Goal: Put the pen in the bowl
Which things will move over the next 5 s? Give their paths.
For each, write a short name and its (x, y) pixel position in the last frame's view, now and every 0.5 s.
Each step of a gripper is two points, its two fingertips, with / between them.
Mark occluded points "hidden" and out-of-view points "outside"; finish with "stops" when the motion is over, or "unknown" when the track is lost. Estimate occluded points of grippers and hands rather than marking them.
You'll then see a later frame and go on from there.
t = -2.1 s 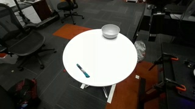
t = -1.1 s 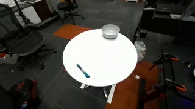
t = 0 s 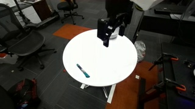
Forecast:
gripper: (119, 36)/(106, 45) (107, 41)/(93, 51) (98, 48)/(84, 59) (92, 54)/(78, 65) (90, 58)/(77, 68) (89, 64)/(78, 74) (90, 65)/(79, 75) (90, 64)/(79, 73) (89, 63)/(79, 72) (89, 64)/(79, 72) (88, 66)/(80, 73)

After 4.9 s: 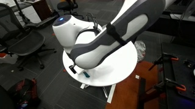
teal pen: (83, 71) (83, 70) (84, 68) (86, 57) (96, 45) (106, 35) (113, 26) (114, 23) (112, 24) (110, 28) (110, 32)
gripper: (89, 66)/(80, 73) (86, 69)/(83, 71) (84, 68)/(82, 70) (86, 56)/(84, 57) (97, 43)/(95, 44) (109, 34)/(107, 34) (115, 25)/(113, 26) (116, 22)/(114, 22) (113, 23)/(111, 23) (112, 26)/(109, 27) (114, 22)/(105, 24)

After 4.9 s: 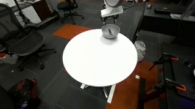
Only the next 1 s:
gripper: (114, 23)/(106, 25) (115, 15)/(105, 17) (118, 9)/(107, 11)

